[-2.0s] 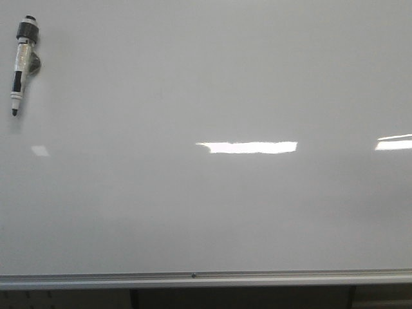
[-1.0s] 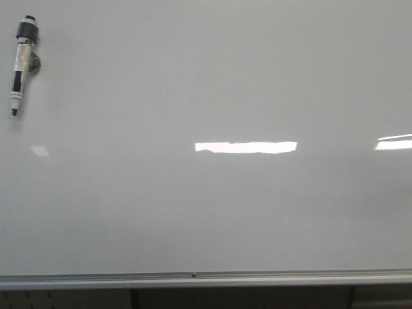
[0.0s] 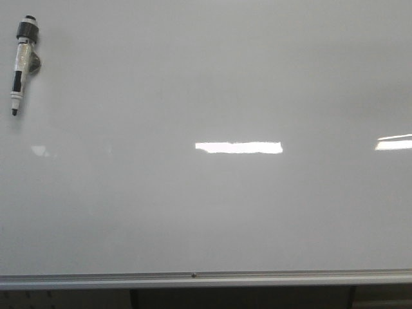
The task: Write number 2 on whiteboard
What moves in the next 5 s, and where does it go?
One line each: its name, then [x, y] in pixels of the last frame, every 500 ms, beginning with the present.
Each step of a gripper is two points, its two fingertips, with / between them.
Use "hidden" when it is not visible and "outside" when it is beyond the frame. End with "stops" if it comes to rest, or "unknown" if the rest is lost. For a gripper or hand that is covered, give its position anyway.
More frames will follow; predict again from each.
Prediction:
black and white marker with taped magnet: [24, 64] [24, 64] [24, 64] [24, 64] [24, 64] [24, 64] [24, 64] [15, 58] [51, 57] [101, 62] [133, 69]
left gripper: outside outside outside outside [39, 84]/[36, 50] [37, 85]/[39, 53] [34, 86]/[44, 59] [17, 88]/[32, 55] [33, 97]/[45, 73] [68, 110]/[80, 96] [102, 120]/[116, 105]
right gripper: outside outside outside outside outside outside outside outside outside [323, 18]/[309, 14] [197, 52]/[179, 44]

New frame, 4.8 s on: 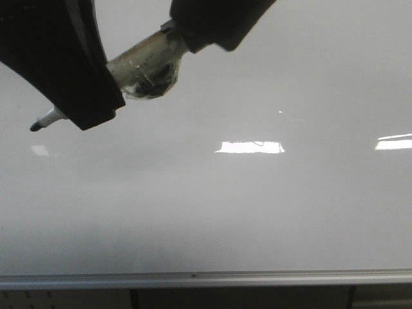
black and white marker with taped magnet: [132, 70] [135, 66] [136, 68] [135, 71] [145, 47] hidden hidden hidden hidden [377, 30] [364, 28]
left gripper: [99, 122]/[113, 107] [105, 118]/[120, 102] [106, 120]/[120, 104] [107, 129]/[120, 84] [41, 67]/[65, 33] outside outside outside outside outside outside
right gripper: [209, 40]/[185, 37] [179, 69]/[171, 55] [188, 67]/[176, 45] [188, 69]/[176, 46] [200, 46]/[187, 27] outside outside outside outside [382, 42]/[377, 13] [368, 41]/[362, 14]

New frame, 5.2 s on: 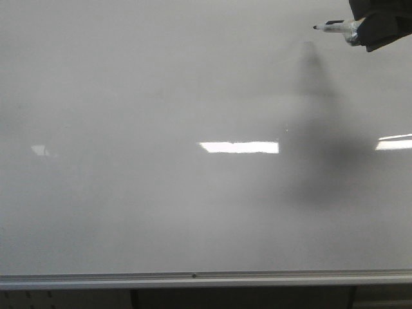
black and white marker with taped magnet: [359, 28] [382, 47] [361, 74] [374, 85] [388, 70] [361, 33] [365, 29] [366, 29] [270, 17] [76, 2] hidden
left gripper: outside outside outside outside outside [51, 23]/[90, 8] [241, 69]/[247, 45] [333, 90]/[317, 72] [236, 63]/[217, 55] [44, 17]/[24, 14] outside
right gripper: [362, 40]/[355, 14] [387, 61]/[376, 32] [371, 96]/[357, 68] [384, 117]/[368, 87] outside outside outside outside outside outside outside

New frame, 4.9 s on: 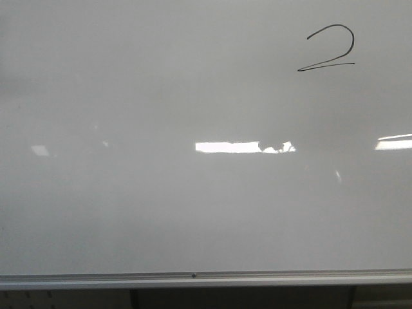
black and white marker with taped magnet: hidden [4, 57] [6, 71] [7, 77] stops
left gripper: outside [0, 87]/[6, 67] [13, 104]/[19, 82] outside outside outside outside outside outside outside outside

